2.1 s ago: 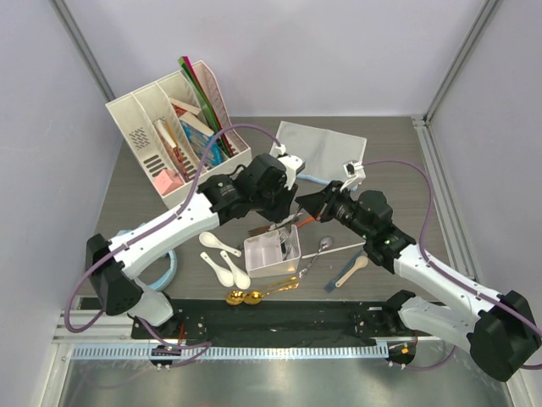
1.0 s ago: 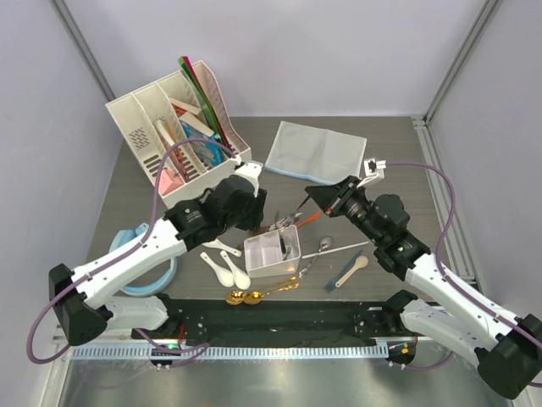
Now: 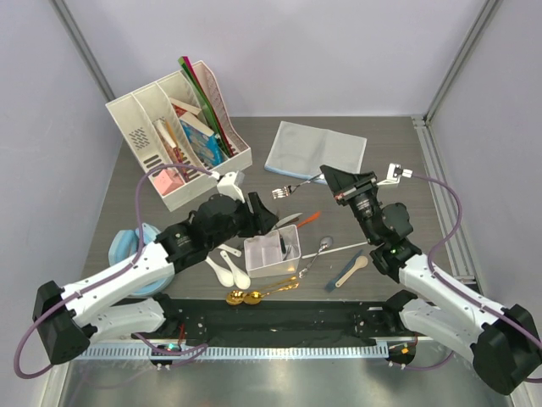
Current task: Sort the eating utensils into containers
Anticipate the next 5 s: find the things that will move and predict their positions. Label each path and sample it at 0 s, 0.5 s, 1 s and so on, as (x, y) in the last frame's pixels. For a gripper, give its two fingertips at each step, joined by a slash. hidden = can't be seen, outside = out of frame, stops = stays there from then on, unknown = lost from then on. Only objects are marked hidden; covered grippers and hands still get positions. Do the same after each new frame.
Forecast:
silver fork: (298, 185) (299, 182) (300, 179) (299, 179) (294, 178) (290, 176) (285, 174) (275, 173) (266, 170) (270, 181) (274, 193)
robot's left gripper: (262, 218)/(277, 217) (275, 198)/(289, 197) (284, 190)/(298, 189) (282, 185)/(295, 183) (277, 181)/(291, 180) (273, 174)/(280, 173) (276, 167)/(276, 167) (269, 164)/(270, 164) (261, 165)/(261, 165) (262, 175)/(262, 175) (263, 184)/(264, 184)
robot's right gripper: (323, 166)/(323, 166) (318, 165)/(318, 165) (321, 165)/(321, 165) (320, 168)/(320, 168) (316, 170)/(316, 170) (311, 172)/(311, 173) (311, 172)/(310, 172) (293, 184)/(293, 189) (290, 179)/(297, 184) (298, 194)/(310, 199) (310, 196)/(324, 200)

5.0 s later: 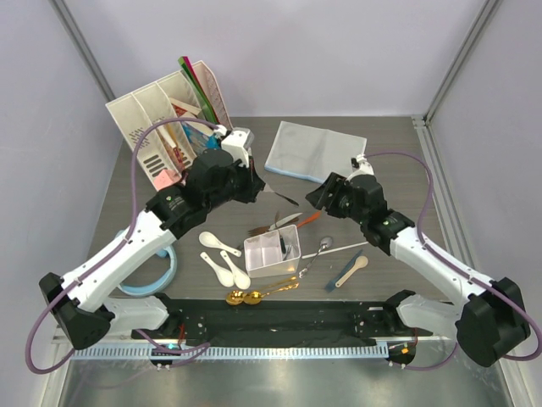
silver fork: (274, 192) (267, 208) (270, 221) (280, 233) (287, 239) stops
robot's left gripper: (264, 183)/(264, 183) (260, 201)/(260, 201) (277, 220)/(277, 221) (280, 223)/(281, 223) (272, 215)/(284, 221) (225, 201)/(244, 205) (212, 216)/(231, 217) (217, 218)/(235, 219) (220, 219)/(238, 220) (219, 227)/(237, 228) (219, 227)/(237, 228)
robot's right gripper: (308, 196)/(322, 201) (324, 191)/(339, 196) (326, 192)/(341, 197) (327, 193)/(341, 199) (327, 195)/(341, 201) (334, 198)/(349, 204) (333, 213)/(348, 219) (330, 236)/(343, 241) (338, 242)/(350, 250) (342, 258)/(354, 266) (338, 258)/(349, 266)

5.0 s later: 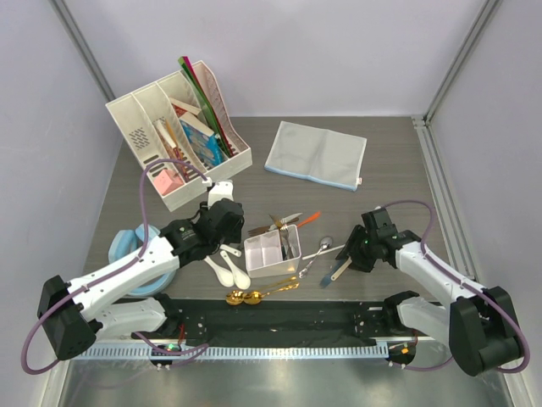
blue plastic fork: (339, 267) (339, 267) (339, 267) (336, 265) (330, 261) (327, 261) (329, 264) (336, 263) (345, 259) stops
white chopstick: (335, 249) (335, 249) (335, 249) (335, 248) (334, 247) (331, 243) (324, 238) stops
robot's right gripper: (338, 258)/(349, 266) (338, 255)/(350, 262) (336, 253)/(348, 260) (338, 254)/(344, 258) (331, 250)/(340, 256) (326, 253)/(334, 258) (331, 261)/(331, 262) (345, 255)/(345, 255) (341, 246)/(345, 248) (346, 249)/(355, 251) (344, 255)/(353, 256)

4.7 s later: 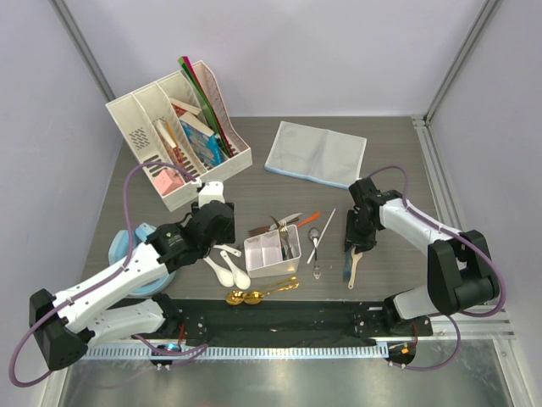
blue plastic fork: (348, 258) (348, 258) (343, 252) (333, 245) (343, 222) (355, 199) (359, 195) stops
robot's left gripper: (214, 226)/(232, 226) (214, 226)/(232, 227) (211, 227)/(229, 228) (207, 228)/(225, 229) (206, 229)/(224, 230) (217, 222)/(234, 223) (219, 224)/(236, 225) (221, 226)/(238, 228) (225, 230)/(241, 233) (226, 231)/(242, 234) (231, 228)/(246, 231)
robot's right gripper: (346, 250)/(355, 252) (344, 256)/(352, 258) (341, 258)/(342, 258) (330, 249)/(331, 251) (356, 216)/(357, 217) (359, 192)/(357, 200) (365, 194)/(373, 211) (360, 172)/(379, 171) (371, 202)/(390, 192) (351, 203)/(367, 191) (349, 196)/(362, 189)

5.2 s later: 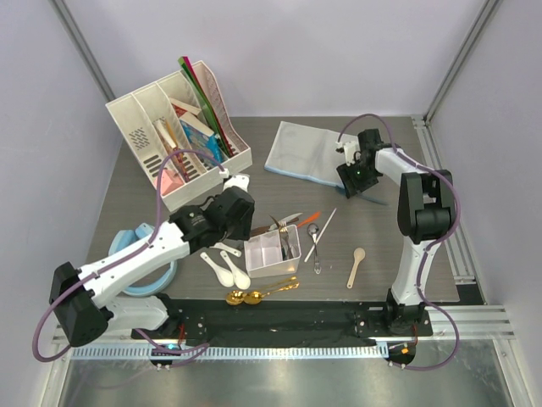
blue plastic fork: (362, 196) (356, 204) (349, 216) (335, 201) (307, 196) (283, 224) (282, 231) (286, 238) stops
robot's left gripper: (232, 225)/(248, 228) (234, 226)/(250, 229) (231, 224)/(247, 227) (223, 227)/(240, 229) (223, 227)/(239, 229) (221, 231)/(237, 232) (220, 232)/(237, 233) (218, 235)/(236, 237) (218, 253)/(232, 247) (211, 248)/(225, 240) (208, 249)/(224, 238)
robot's right gripper: (347, 197)/(359, 191) (345, 205)/(350, 202) (342, 208)/(342, 208) (331, 188)/(332, 188) (298, 188)/(298, 188) (280, 216)/(280, 216) (279, 224)/(281, 222) (285, 232)/(292, 226) (304, 200)/(315, 193) (312, 201)/(325, 194) (317, 201)/(331, 194)

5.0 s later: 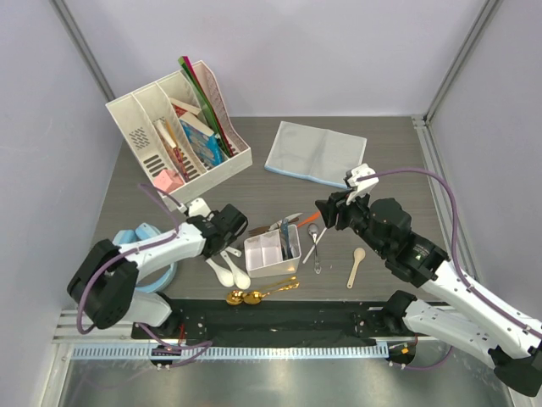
white ceramic spoon: (218, 243) (220, 242) (224, 235) (222, 233) (229, 234) (245, 240) (252, 243) (253, 248) stops
robot's left gripper: (208, 249)/(224, 238) (214, 244)/(227, 236) (227, 235)/(228, 235) (223, 234)/(224, 234) (229, 230)/(230, 229) (251, 235)/(252, 235) (257, 238)/(258, 238) (250, 244)/(255, 244) (236, 235)/(251, 234) (197, 248)/(212, 242) (200, 267)/(213, 261)
robot's right gripper: (316, 201)/(331, 194) (319, 200)/(336, 193) (322, 201)/(339, 194) (325, 203)/(344, 197) (328, 202)/(348, 198) stops

